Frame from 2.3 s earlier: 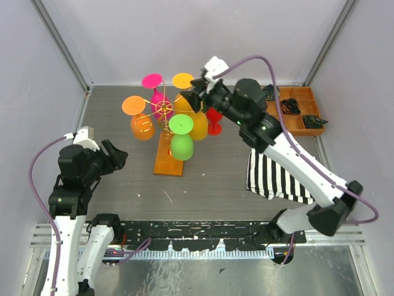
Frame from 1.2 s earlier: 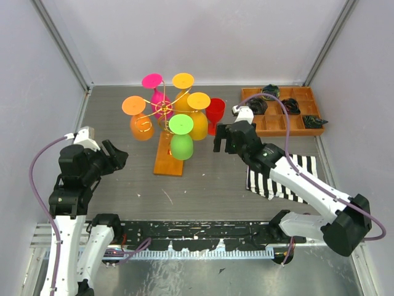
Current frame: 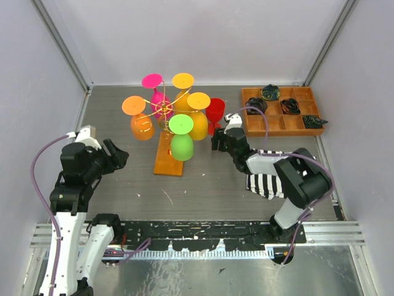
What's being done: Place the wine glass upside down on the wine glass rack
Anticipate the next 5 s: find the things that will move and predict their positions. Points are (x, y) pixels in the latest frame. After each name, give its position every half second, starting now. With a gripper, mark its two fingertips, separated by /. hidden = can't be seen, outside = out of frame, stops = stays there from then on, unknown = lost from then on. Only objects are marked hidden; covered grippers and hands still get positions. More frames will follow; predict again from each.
robot's right gripper: (213, 139)/(226, 138) (211, 129)/(222, 128) (209, 126)/(219, 125) (210, 127)/(218, 127) (210, 126)/(218, 126) (211, 126)/(218, 126) (213, 126)/(215, 126) (219, 134)/(220, 134) (227, 131)/(230, 131) (228, 120)/(229, 121) (222, 111)/(223, 111)

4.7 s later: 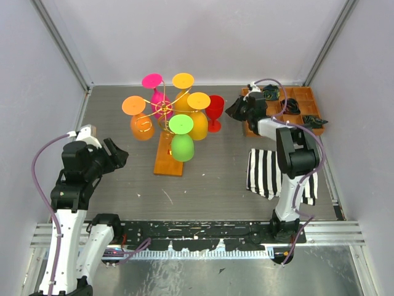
red wine glass: (214, 112) (214, 112) (214, 112) (214, 113) (214, 117) (219, 131) (219, 155) (218, 163) (218, 166) stops
robot's right gripper: (226, 112)/(228, 112) (218, 110)/(219, 110) (212, 115)/(213, 115) (209, 117)/(209, 118) (207, 124)/(208, 124) (212, 138)/(212, 138) (211, 158)/(211, 158) (211, 162)/(211, 162) (231, 143)/(234, 144) (242, 157)/(256, 162) (236, 169)/(252, 171)

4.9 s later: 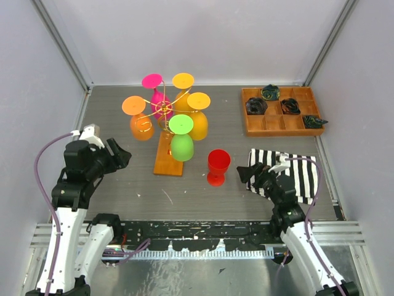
red wine glass: (218, 166) (218, 166) (218, 166) (218, 166) (218, 166) (216, 164) (214, 161) (214, 162) (214, 162) (222, 156) (231, 150)
robot's right gripper: (238, 168)/(253, 170) (220, 185)/(237, 180) (214, 177)/(230, 171) (212, 177)/(228, 171) (210, 177)/(225, 170) (207, 175)/(221, 168) (207, 174)/(219, 168) (207, 172)/(219, 166) (209, 168)/(217, 165) (212, 166)/(214, 166) (216, 164)/(218, 163)

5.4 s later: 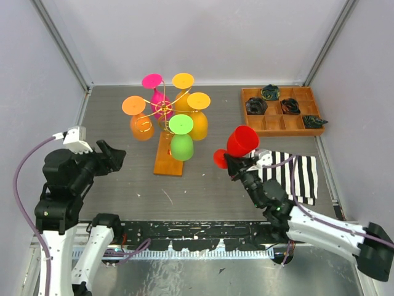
red wine glass: (239, 145) (253, 138) (258, 136) (263, 133) (268, 131) (262, 137) (254, 141) (222, 132) (202, 150) (212, 173) (218, 182)
robot's left gripper: (107, 154)/(125, 150) (117, 134)/(131, 136) (135, 113)/(145, 114) (191, 120)/(201, 125) (215, 126)/(226, 131) (220, 127)/(221, 128) (214, 125)/(214, 125) (183, 114)/(183, 114) (170, 124)/(170, 124) (194, 146)/(194, 146) (208, 152)/(208, 152)
robot's right gripper: (226, 153)/(228, 153) (235, 150)/(237, 149) (233, 141)/(235, 139) (234, 132)/(236, 129) (234, 131)/(236, 128) (228, 130)/(231, 127) (225, 141)/(236, 127) (227, 151)/(240, 141) (250, 154)/(264, 149) (231, 163)/(242, 152) (213, 172)/(220, 163)

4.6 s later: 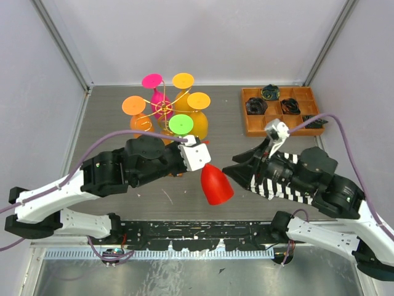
red wine glass: (215, 179) (220, 183) (224, 185) (223, 184) (222, 184) (224, 186) (225, 187) (225, 188) stops
robot's left gripper: (198, 149)/(198, 149) (211, 155)/(211, 155) (213, 155)/(213, 155) (211, 153)/(211, 153) (212, 154)/(212, 154) (208, 142)/(214, 156) (174, 104)/(188, 117) (154, 92)/(168, 99) (162, 97)/(172, 103) (163, 102)/(171, 107) (164, 104)/(167, 107)
robot's right gripper: (222, 168)/(232, 157) (211, 172)/(218, 164) (210, 168)/(213, 165) (207, 165)/(210, 162) (208, 163)/(208, 162) (211, 166)/(212, 164) (212, 167)/(214, 166) (212, 168)/(213, 167) stops

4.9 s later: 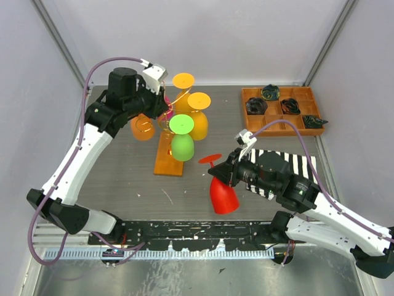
green wine glass: (182, 138) (182, 136) (182, 134) (185, 133) (184, 130) stops
orange wine glass: (139, 118) (136, 123) (134, 128) (135, 132) (133, 134) (132, 134) (132, 132) stops
pink wine glass: (158, 98) (151, 101) (144, 104) (141, 106) stops
yellow wine glass: (183, 96) (176, 96) (168, 96) (165, 96) (159, 96) stops
yellow wine glass: (198, 117) (193, 114) (189, 111) (188, 109) (183, 106) stops
robot's left gripper: (164, 104)/(167, 107) (162, 105)/(165, 107) (155, 107)/(159, 108) (155, 108)/(160, 109) (150, 108)/(155, 108) (153, 106)/(157, 107) (152, 99)/(162, 100) (154, 90)/(169, 97) (153, 93)/(164, 101) (154, 99)/(161, 104) (156, 102)/(161, 107)

